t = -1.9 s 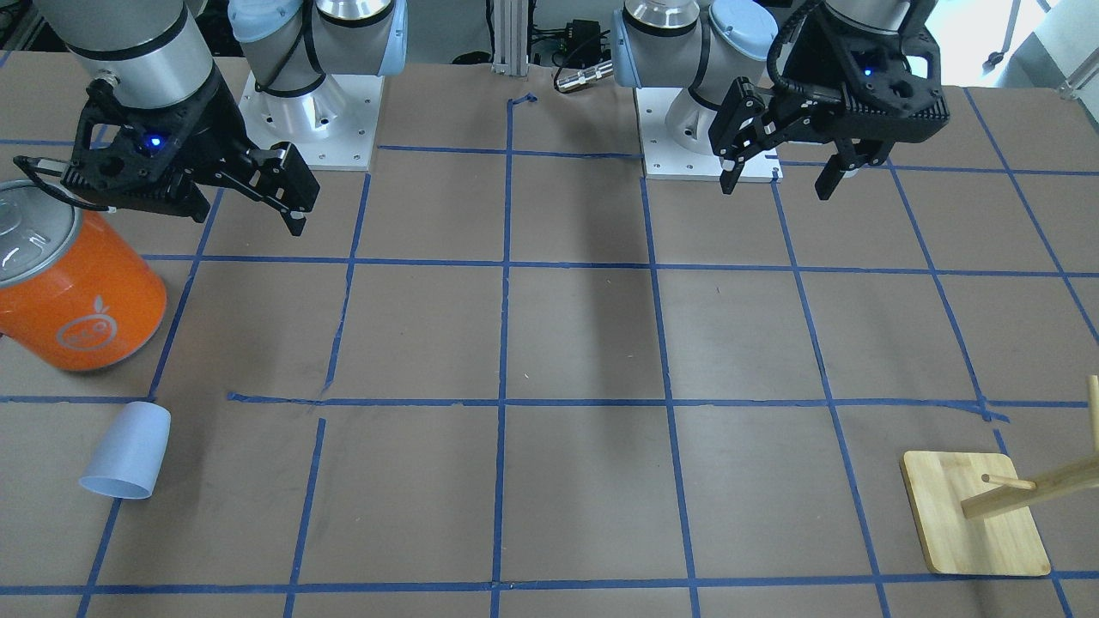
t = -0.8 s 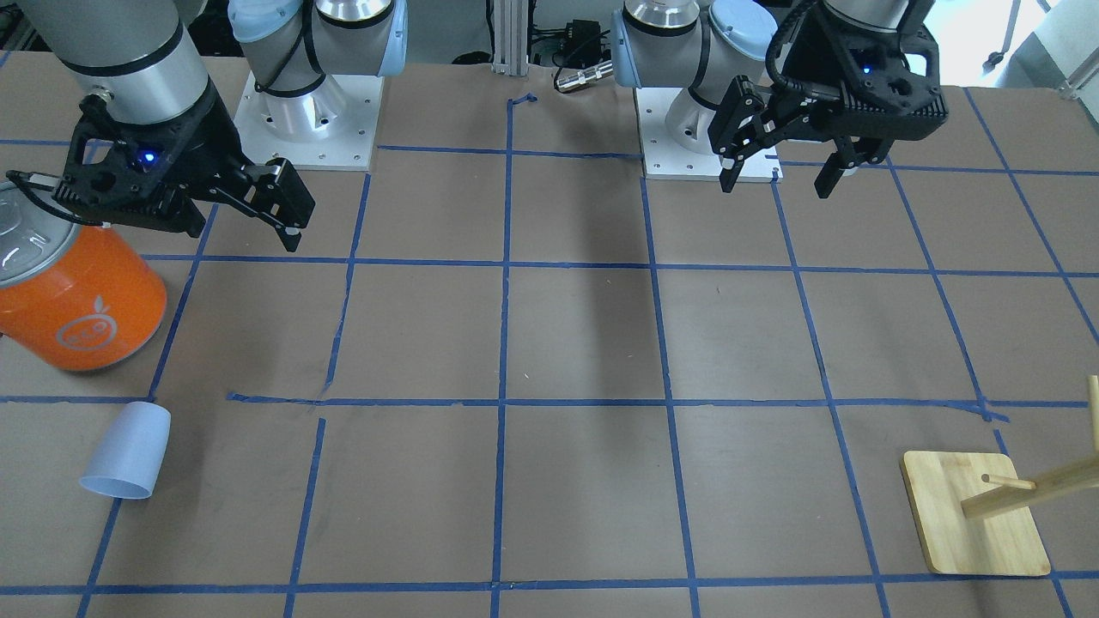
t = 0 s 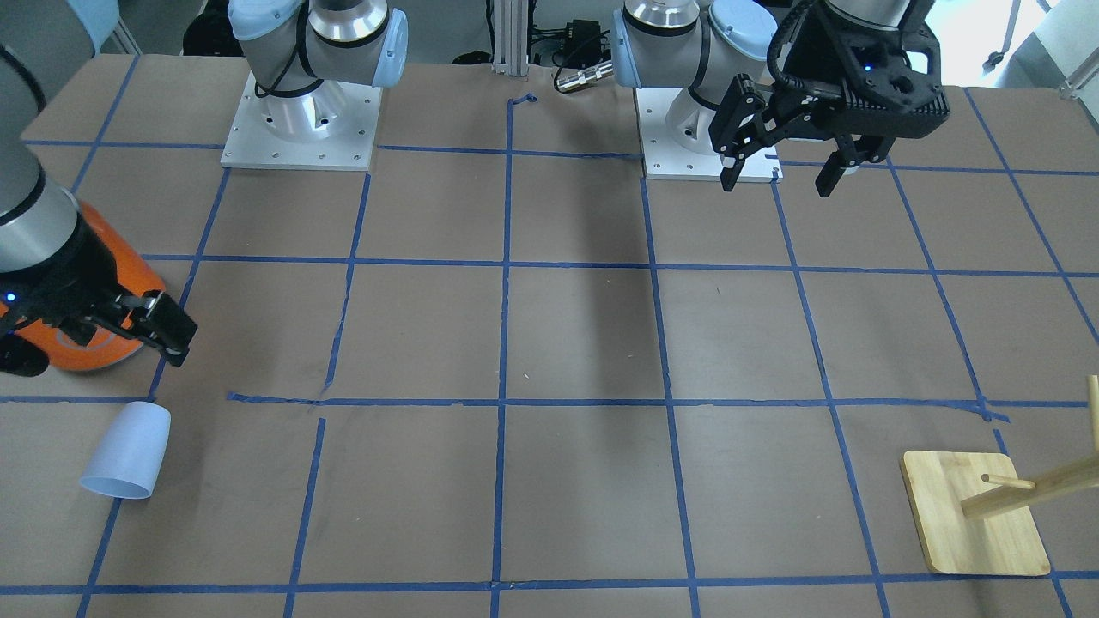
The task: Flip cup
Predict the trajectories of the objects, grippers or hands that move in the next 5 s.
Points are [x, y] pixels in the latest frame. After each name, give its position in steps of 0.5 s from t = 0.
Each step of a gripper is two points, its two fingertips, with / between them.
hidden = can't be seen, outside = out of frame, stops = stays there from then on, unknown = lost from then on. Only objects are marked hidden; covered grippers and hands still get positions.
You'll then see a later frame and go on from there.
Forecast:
light blue cup: [129, 452] [129, 452] [129, 452] [129, 452] [129, 452] [129, 452] [129, 452] [129, 452] [127, 447] [124, 442] [157, 426]
robot's right gripper: [178, 357]/[94, 338] [140, 444]/[64, 425] [137, 476]/[61, 468] [149, 474]/[76, 467] [158, 470]/[87, 466] [159, 472]/[89, 468] [163, 472]/[95, 468] [163, 475]/[96, 471] [155, 475]/[110, 473] [141, 470]/[118, 469] [164, 449]/[141, 452]

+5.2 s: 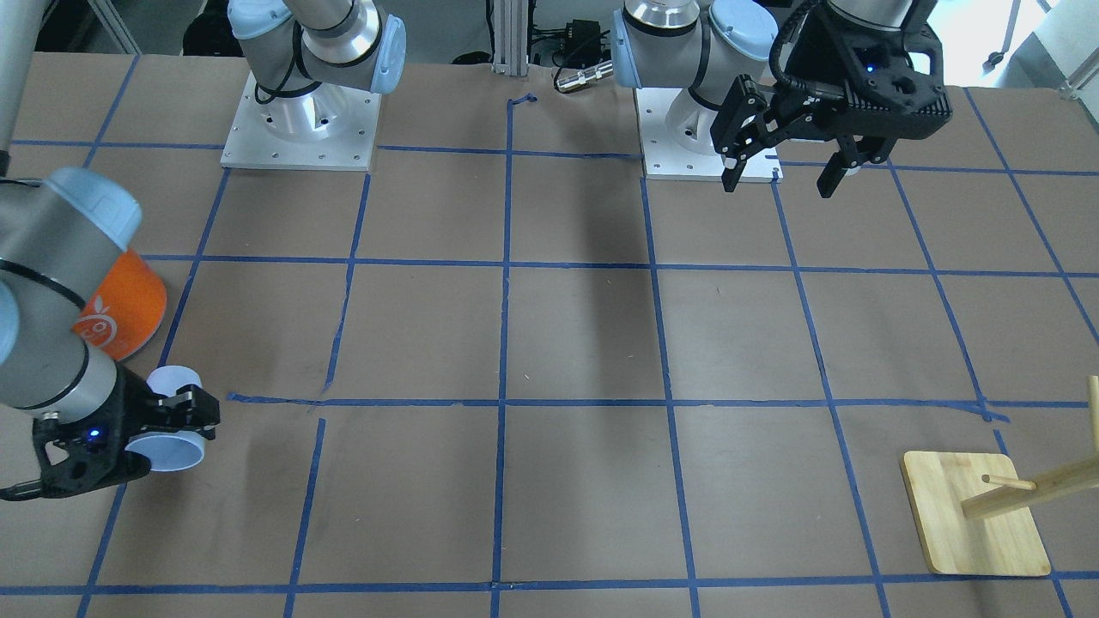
light blue cup: [170, 421] [274, 405] [373, 385] [469, 362] [497, 373] [519, 386] [529, 392] [534, 394] [544, 394] stops
robot's right gripper: [190, 441]/[167, 447] [288, 411]/[268, 423] [407, 389]/[392, 404] [496, 365]/[490, 383] [532, 379]/[533, 396] [543, 387]/[545, 403] [556, 388]/[557, 405] [557, 390]/[558, 406] [560, 390]/[560, 408] [567, 368]/[567, 416] [565, 357]/[563, 413]

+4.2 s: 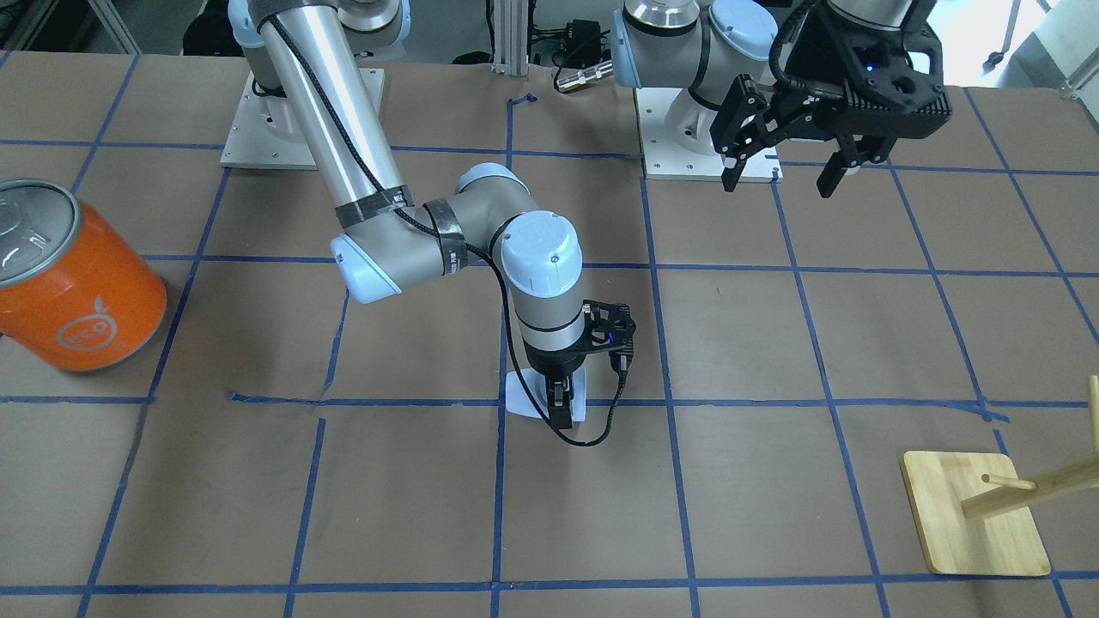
robot's left gripper: [816, 193]/[729, 188] [817, 193]/[729, 188] [817, 194]/[729, 188] [809, 215]/[724, 209] [765, 297]/[690, 289] [687, 337]/[624, 320] [642, 374]/[592, 356] [610, 384]/[568, 371] [594, 385]/[556, 374] [578, 392]/[544, 380] [550, 386]/[539, 382]
robot's right gripper: [563, 383]/[563, 411] [568, 363]/[567, 417] [557, 353]/[552, 409] [499, 339]/[470, 399] [433, 294]/[373, 345] [367, 242]/[288, 276] [323, 211]/[232, 223] [316, 207]/[226, 213] [297, 212]/[206, 217] [288, 210]/[197, 213] [286, 199]/[194, 201]

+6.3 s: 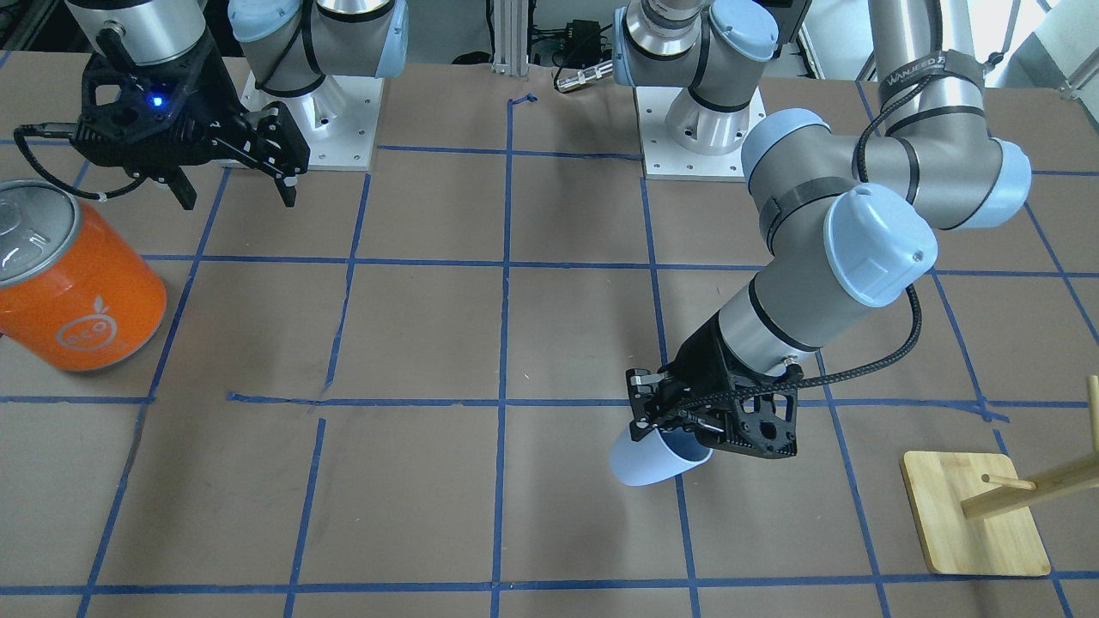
light blue cup: [659, 452] [720, 465] [766, 478] [801, 489] stops
robot's left gripper: [633, 433]/[629, 433] [724, 452]/[720, 451] [764, 478]/[760, 477] [779, 483]/[774, 482] [776, 481]/[772, 480] [784, 483]/[756, 475] [825, 470]/[751, 450] [827, 359]/[747, 340] [810, 252]/[728, 246] [793, 203]/[709, 199] [772, 212]/[689, 211]

